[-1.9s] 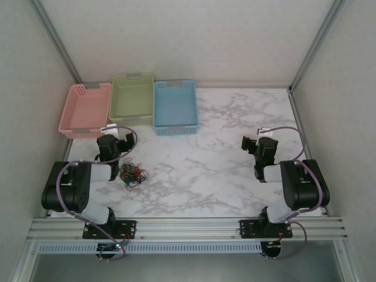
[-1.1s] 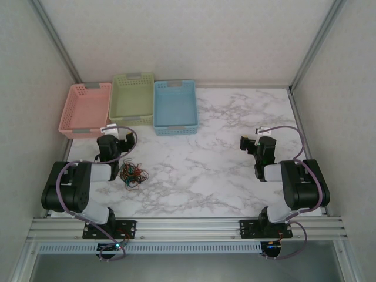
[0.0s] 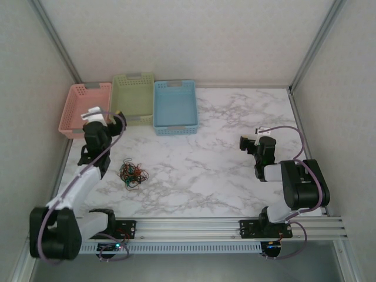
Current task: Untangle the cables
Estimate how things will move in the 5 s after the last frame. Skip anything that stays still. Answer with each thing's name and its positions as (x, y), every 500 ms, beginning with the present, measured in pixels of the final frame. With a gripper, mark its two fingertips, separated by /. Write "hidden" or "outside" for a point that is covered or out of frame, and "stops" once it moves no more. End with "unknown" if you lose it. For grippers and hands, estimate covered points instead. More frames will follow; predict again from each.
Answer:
pink plastic basket: (86, 110) (86, 110) (86, 110) (88, 109) (103, 107) (126, 108) (134, 108) stops
green plastic basket: (132, 99) (132, 99) (132, 99) (133, 99) (148, 99) (169, 99) (178, 99) stops
blue plastic basket: (175, 107) (175, 107) (175, 107) (176, 107) (191, 107) (213, 107) (221, 107) stops
tangled cable bundle: (133, 174) (133, 174) (133, 174) (133, 174) (133, 174) (133, 174) (133, 174) (133, 174) (133, 174) (133, 174) (142, 173)
thin black cable: (133, 175) (133, 175) (133, 175) (133, 175) (133, 175) (133, 175) (133, 175) (133, 175) (133, 175) (133, 175) (143, 174)
thin green cable: (129, 176) (129, 176) (129, 176) (129, 176) (129, 176) (129, 176) (129, 176) (129, 176) (129, 176) (129, 176) (137, 176)
robot's left gripper: (98, 120)/(119, 113) (91, 94)/(108, 81) (104, 102)/(119, 92) (115, 105)/(125, 98) (130, 101)/(140, 97) (153, 104)/(164, 100) (164, 103)/(175, 99) (157, 98)/(173, 93) (125, 96)/(143, 89) (111, 158)/(129, 147) (121, 177)/(135, 167)

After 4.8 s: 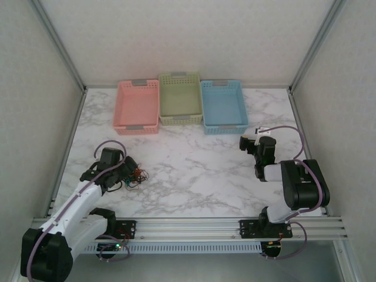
tangled cable bundle: (133, 174) (155, 172) (178, 171) (196, 170) (196, 169) (196, 168) stops
thin black cable: (133, 175) (156, 174) (180, 173) (198, 172) (198, 171) stops
thin green cable: (129, 176) (151, 175) (173, 174) (190, 173) (190, 172) (190, 171) stops
robot's left gripper: (115, 175)/(131, 164) (137, 173)/(144, 169) (190, 161)/(191, 161) (188, 162)/(199, 162) (175, 161)/(190, 162) (168, 177)/(181, 178) (180, 174)/(190, 174) (185, 173)/(194, 173) (185, 173)/(194, 173) (186, 173)/(194, 173) (188, 174)/(191, 174)
robot's right gripper: (245, 137)/(265, 139) (245, 137)/(265, 139) (245, 137)/(265, 139) (245, 137)/(264, 138) (243, 124)/(264, 126) (235, 142)/(248, 146) (205, 166)/(214, 167) (202, 176)/(208, 177) (204, 177)/(209, 178) (207, 176)/(208, 176) (211, 174)/(211, 174)

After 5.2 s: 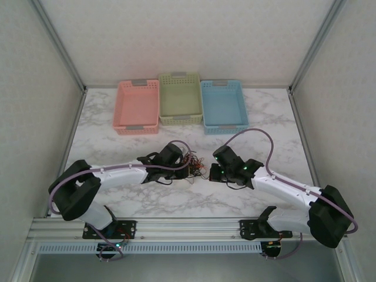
tangled cable bundle: (192, 165) (171, 153) (175, 155) (149, 149) (160, 163) (159, 162) (159, 162) (159, 163) (160, 164) (160, 164) (163, 164)
thin black cable: (197, 168) (187, 155) (204, 154) (209, 160) (223, 162) (237, 127) (243, 91) (246, 63) (238, 70) (229, 86) (222, 110)
thin green cable: (187, 168) (165, 156) (161, 157) (142, 152) (152, 161) (153, 163) (153, 163) (154, 164) (155, 164) (155, 165) (157, 166)
robot's left gripper: (188, 173)/(188, 173) (164, 161)/(164, 161) (146, 158)/(146, 158) (133, 155)/(133, 155) (144, 162)/(144, 162) (149, 164)/(149, 164) stops
robot's right gripper: (212, 174)/(213, 174) (231, 157)/(231, 157) (252, 154)/(252, 154) (267, 160)/(267, 160) (260, 159)/(260, 159) (264, 123)/(264, 123) (270, 78)/(270, 78) (268, 54)/(268, 54) (255, 54)/(255, 54) (241, 70)/(241, 70) (225, 97)/(229, 101)

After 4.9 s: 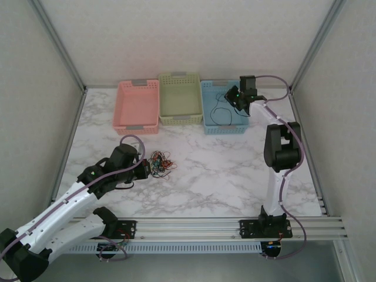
tangled cable bundle: (160, 164) (174, 166) (188, 169) (192, 170) (191, 171) (190, 172) (190, 172) (189, 171) (188, 171) (188, 171) (189, 166)
thin green cable: (155, 165) (167, 168) (179, 170) (183, 172) (182, 172) (181, 172) (181, 172) (180, 172) (180, 172) (179, 172) (175, 168)
robot's left gripper: (149, 166)/(149, 166) (154, 169)/(154, 169) (179, 169)/(179, 169) (177, 177)/(177, 177) (176, 175)/(176, 175) (173, 175)/(173, 175) (173, 174)/(173, 174) (172, 175)/(172, 175) (171, 175)/(172, 175) (171, 175)/(171, 175) (167, 172)/(167, 172)
robot's right gripper: (227, 96)/(229, 97) (226, 91)/(232, 96) (227, 130)/(234, 133) (208, 164)/(215, 164) (194, 157)/(199, 156) (183, 162)/(191, 158) (183, 165)/(188, 161) (198, 162)/(206, 159) (206, 174)/(213, 172) (204, 173)/(208, 172) (214, 161)/(214, 161)

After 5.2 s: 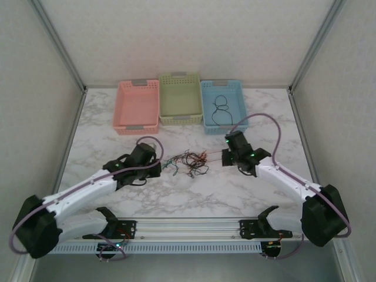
tangled cable bundle: (189, 163) (160, 158) (166, 159) (161, 158) (145, 158) (156, 167) (158, 169) (158, 169) (158, 168) (161, 163) (172, 160)
thin green cable: (172, 166) (142, 157) (144, 157) (131, 154) (114, 150) (139, 156) (143, 157) (143, 157) (142, 157) (139, 158) (137, 158)
robot's left gripper: (159, 167)/(159, 167) (132, 162)/(132, 162) (128, 163)/(129, 163) (115, 159)/(115, 159) (103, 158)/(103, 158) (134, 162)/(134, 162) (136, 161)/(136, 161) (136, 161)/(136, 161) (134, 162)/(135, 162) (133, 162)/(133, 162) (120, 161)/(120, 161)
robot's right gripper: (228, 155)/(228, 155) (259, 158)/(259, 158) (274, 163)/(275, 163) (278, 168)/(278, 169) (278, 168)/(278, 168) (257, 159)/(258, 159) (230, 158)/(239, 161) (189, 163)/(197, 166) (174, 166)/(180, 167) (178, 161)/(178, 162) (212, 142)/(212, 142)

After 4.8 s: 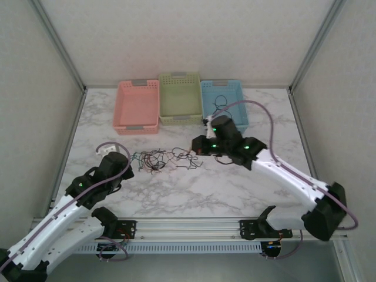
tangled cable bundle: (164, 159) (182, 160) (192, 161) (197, 162) (201, 164) stops
thin green cable: (137, 158) (136, 158) (139, 163) (144, 170) (149, 178) hidden hidden hidden hidden (177, 105) (178, 108)
robot's left gripper: (125, 162)/(125, 162) (117, 162)/(118, 162) (115, 162)/(115, 162) (125, 161)/(125, 161) (156, 162)/(161, 161) (145, 171)/(158, 169) (149, 178)/(153, 178) (154, 164)/(154, 164) (173, 117)/(173, 117) (178, 102)/(179, 101) (168, 111)/(181, 108)
robot's right gripper: (191, 146)/(191, 146) (235, 153)/(235, 153) (254, 163)/(255, 163) (233, 155)/(233, 156) (219, 149)/(219, 149) (221, 149)/(221, 150) (222, 152)/(222, 152) stops

